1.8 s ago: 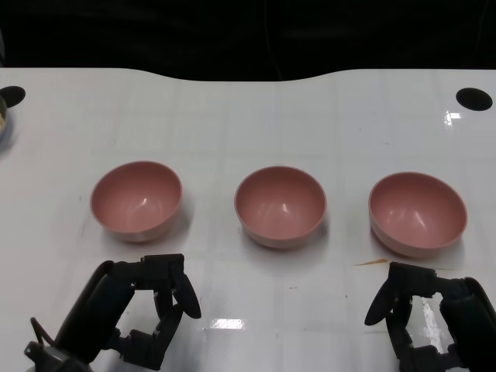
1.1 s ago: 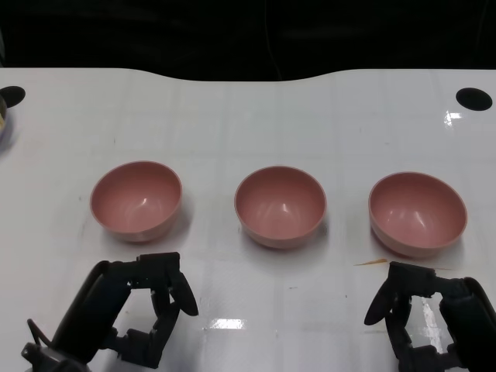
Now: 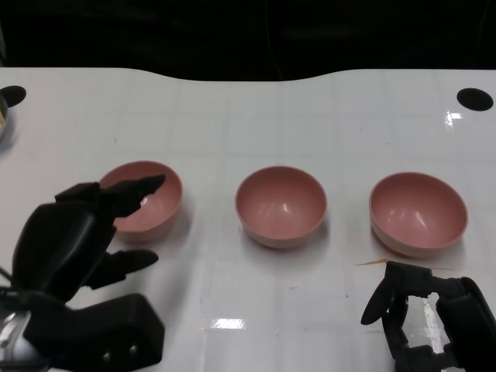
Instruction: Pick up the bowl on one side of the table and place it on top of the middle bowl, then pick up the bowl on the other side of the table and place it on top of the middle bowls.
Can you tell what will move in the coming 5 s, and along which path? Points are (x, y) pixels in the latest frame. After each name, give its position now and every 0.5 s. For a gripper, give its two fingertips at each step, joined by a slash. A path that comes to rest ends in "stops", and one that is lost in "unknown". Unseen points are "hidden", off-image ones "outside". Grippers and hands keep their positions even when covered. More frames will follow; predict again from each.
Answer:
pink bowl: (136, 202) (136, 202) (136, 202) (154, 171) (179, 140) (244, 145) (264, 169) (272, 184) (277, 196) stops
left gripper: (158, 257)/(165, 177) (148, 241)/(157, 170) (144, 248)/(152, 208) (165, 221)/(173, 182) (191, 195)/(201, 157) (246, 203)/(256, 165) (256, 224)/(279, 188) (258, 230)/(302, 174) (259, 241)/(319, 167) (259, 273)/(307, 189) (261, 290)/(302, 198)

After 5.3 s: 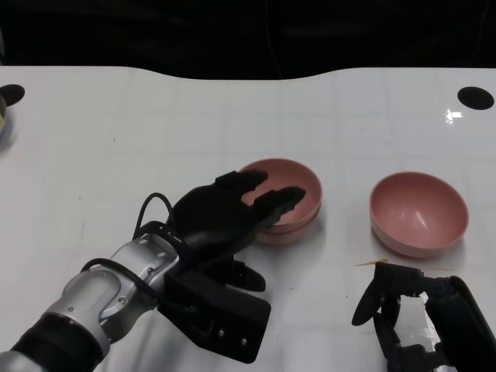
pink bowl: (418, 215) (418, 215) (418, 215) (418, 215) (418, 215) (418, 215) (418, 215) (411, 199) (392, 169) (344, 148) (311, 149)
left gripper: (265, 286)/(305, 191) (260, 263)/(290, 159) (219, 267)/(244, 213) (167, 286)/(197, 299) (160, 289)/(177, 314) (165, 295)/(183, 318) (166, 297)/(184, 319) (166, 297)/(184, 319) (167, 297)/(185, 319) (169, 299)/(186, 319) (171, 300)/(188, 320)
right gripper: (375, 312)/(353, 325) (374, 312)/(353, 325) (371, 312)/(349, 324) (373, 299)/(350, 299) (385, 265)/(368, 210) (394, 270)/(386, 189) (399, 274)/(387, 201) (393, 254)/(385, 201) (374, 218)/(372, 185) (330, 203)/(326, 174) (301, 206)/(294, 179)

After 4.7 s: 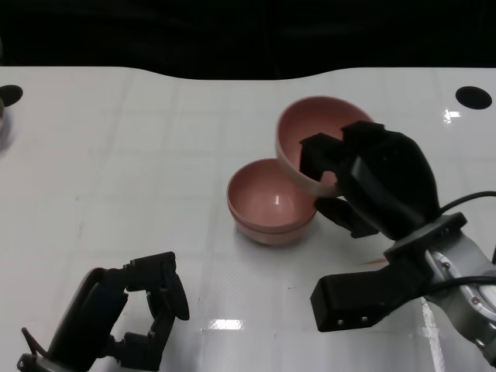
pink bowl: (327, 146) (300, 150) (291, 170) (284, 180) (276, 189) (272, 192) stops
left gripper: (170, 299)/(187, 319) (172, 301)/(188, 320) (177, 304)/(193, 322) (181, 306)/(196, 324) (184, 309)/(199, 326) (185, 310)/(201, 327) (185, 310)/(201, 327) (185, 310)/(201, 327) (185, 310)/(201, 327) (186, 309)/(202, 325) (185, 306)/(201, 323)
right gripper: (315, 203)/(309, 176) (291, 208)/(284, 181) (291, 226)/(279, 198) (282, 229)/(262, 184) (273, 233)/(245, 170) (272, 244)/(241, 173) (278, 259)/(247, 186) (284, 274)/(253, 200) (282, 262)/(257, 175) (300, 269)/(280, 192) (342, 293)/(319, 266)

